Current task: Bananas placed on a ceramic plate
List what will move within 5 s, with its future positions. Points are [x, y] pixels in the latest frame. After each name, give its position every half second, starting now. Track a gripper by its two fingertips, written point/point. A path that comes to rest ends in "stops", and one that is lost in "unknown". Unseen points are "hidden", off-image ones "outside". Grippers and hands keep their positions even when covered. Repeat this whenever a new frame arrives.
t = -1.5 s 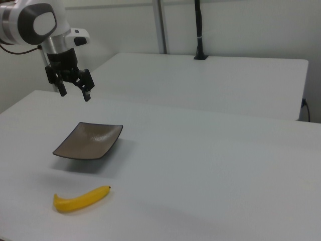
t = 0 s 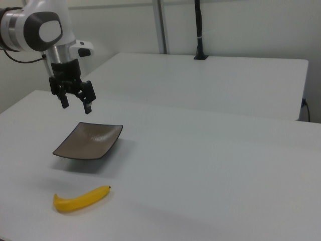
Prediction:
yellow banana: [82, 201] [82, 201] [82, 201] [82, 201] [82, 201] [82, 201] [82, 200] [81, 198] [81, 185] [79, 153] [79, 144]
gripper: [88, 113]/[67, 108] [74, 140]/[53, 135] [74, 162]/[54, 157] [83, 181]/[67, 172] [87, 196]/[75, 184] [91, 206]/[80, 193] [91, 210]/[82, 199] [89, 208]/[85, 203] [91, 190]/[87, 186] [88, 144]/[84, 139] [83, 125]/[77, 121]

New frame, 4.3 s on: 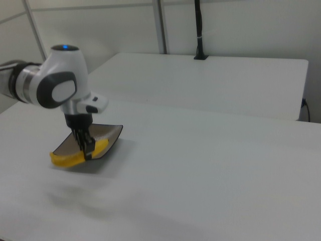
yellow banana: [79, 156] [79, 147] [78, 138] [89, 139] [97, 141] stops
gripper: [89, 160]/[85, 156] [82, 125]/[77, 120] [89, 131]/[81, 127] [106, 136]/[99, 132] [108, 137]/[101, 134] [110, 139]/[100, 133] [114, 130]/[95, 120] [110, 113]/[88, 103] [100, 108]/[75, 100] [88, 101]/[65, 95] [91, 100]/[69, 96]

